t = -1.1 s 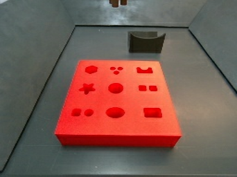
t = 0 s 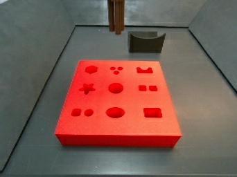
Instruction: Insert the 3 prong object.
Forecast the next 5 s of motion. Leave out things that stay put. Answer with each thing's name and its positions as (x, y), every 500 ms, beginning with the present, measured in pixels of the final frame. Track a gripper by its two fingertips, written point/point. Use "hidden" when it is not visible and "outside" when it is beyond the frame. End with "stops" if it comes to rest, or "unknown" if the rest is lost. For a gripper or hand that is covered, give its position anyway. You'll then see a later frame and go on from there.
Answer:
brown three-prong peg: (116, 11) (122, 18) (125, 27) (123, 39) (117, 45) (114, 35) (120, 37) (117, 45) (119, 51) (121, 49) (122, 48)
gripper: outside (133, 9)/(115, 10) (135, 30)/(120, 31) (133, 42)/(118, 42) (125, 44)/(110, 43) (122, 33)/(106, 33) (132, 33)/(116, 34) (123, 42)/(108, 45) (126, 50)/(111, 51) (127, 50)/(112, 50) (129, 46)/(114, 47)

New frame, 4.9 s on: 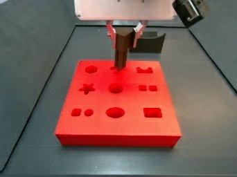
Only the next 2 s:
brown three-prong peg: (123, 48) (119, 51) (118, 57) (118, 62) (118, 67)
gripper: (130, 46)/(116, 47) (127, 49)/(112, 51) (127, 49)/(112, 51) (125, 58)/(111, 59) (124, 67)/(111, 67)

